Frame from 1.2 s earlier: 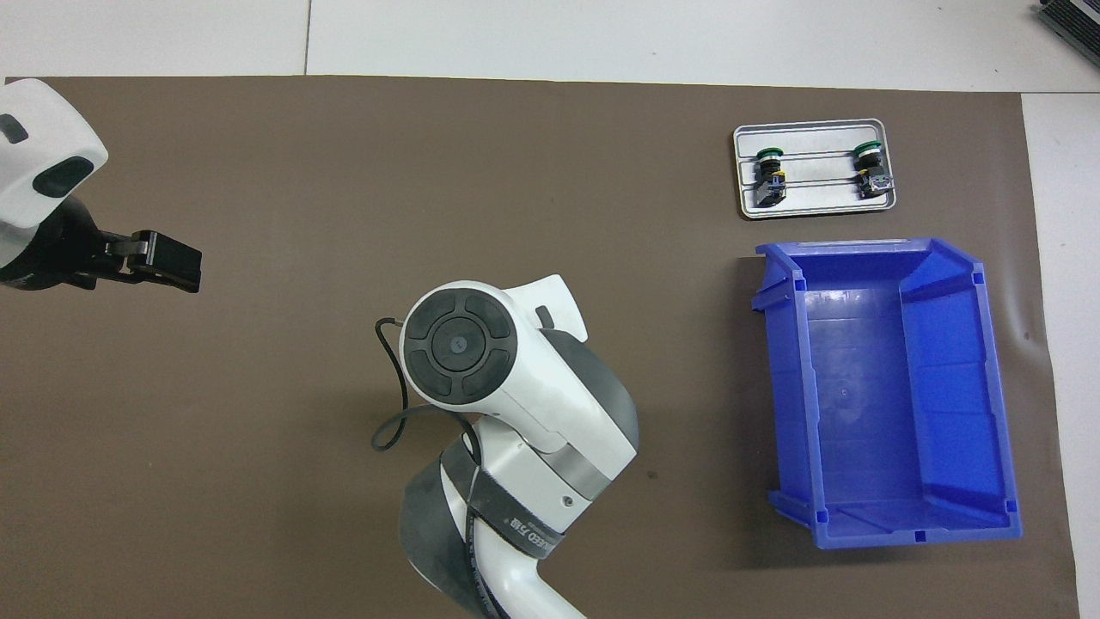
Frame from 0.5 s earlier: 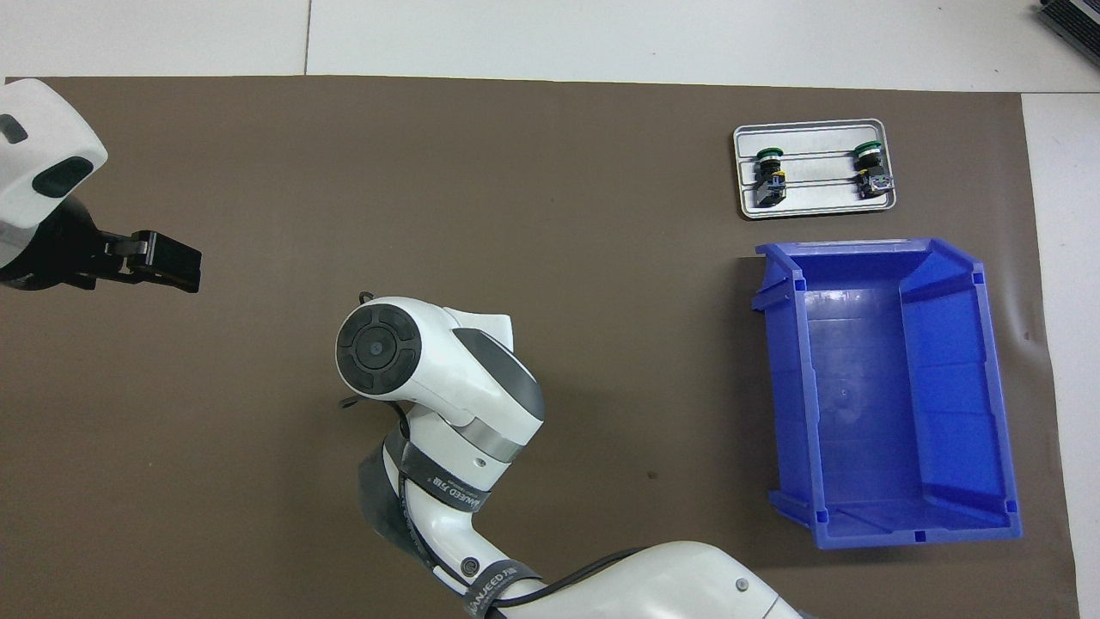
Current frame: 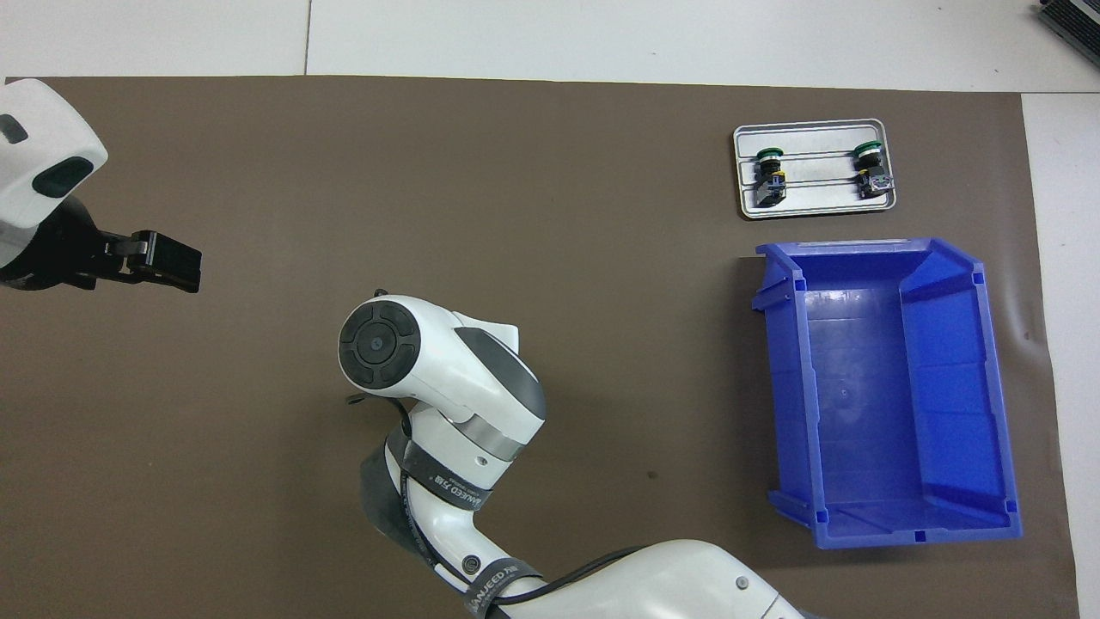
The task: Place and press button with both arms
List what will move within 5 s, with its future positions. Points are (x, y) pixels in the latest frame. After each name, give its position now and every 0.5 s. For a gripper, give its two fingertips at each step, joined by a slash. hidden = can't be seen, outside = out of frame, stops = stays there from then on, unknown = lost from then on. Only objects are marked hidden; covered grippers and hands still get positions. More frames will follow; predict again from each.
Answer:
robot's right gripper: (491, 378)/(453, 332) (489, 379)/(453, 332) (488, 384)/(458, 341) (485, 376)/(468, 351) (499, 333)/(485, 310) (597, 301)/(576, 278) (774, 285)/(743, 271) (902, 257)/(869, 258) (907, 275)/(879, 281) (872, 280)/(847, 288) (859, 280)/(835, 287)

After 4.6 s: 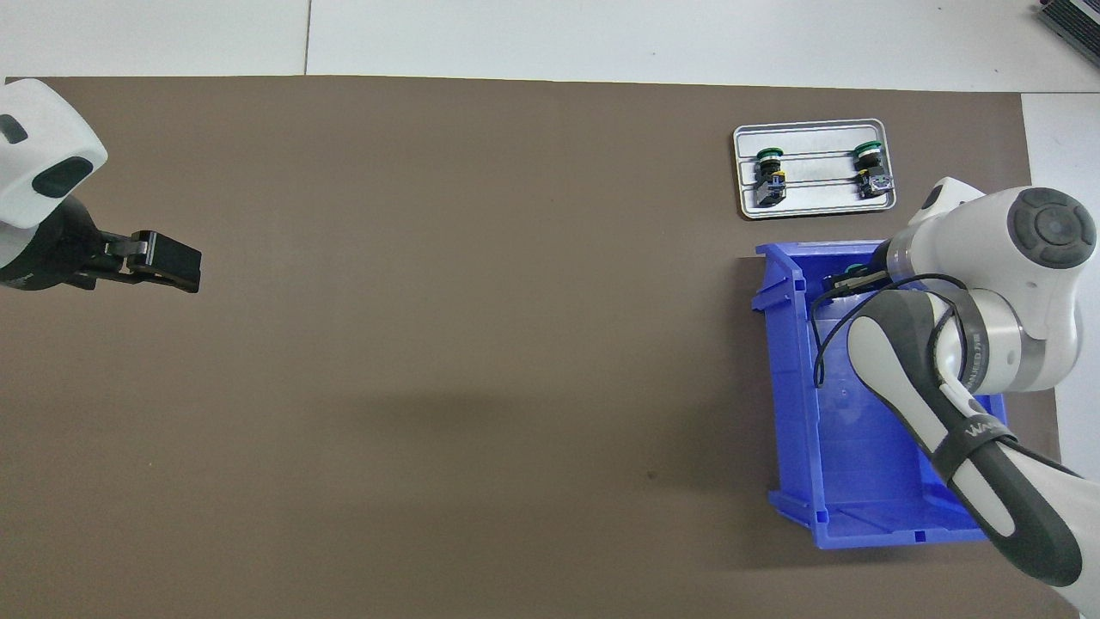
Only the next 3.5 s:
robot's right gripper: (863, 279)/(838, 286) (862, 278)/(829, 287) (909, 265)/(843, 268) (974, 258)/(891, 248) (1041, 238)/(944, 226) (1027, 278)/(931, 265) stops

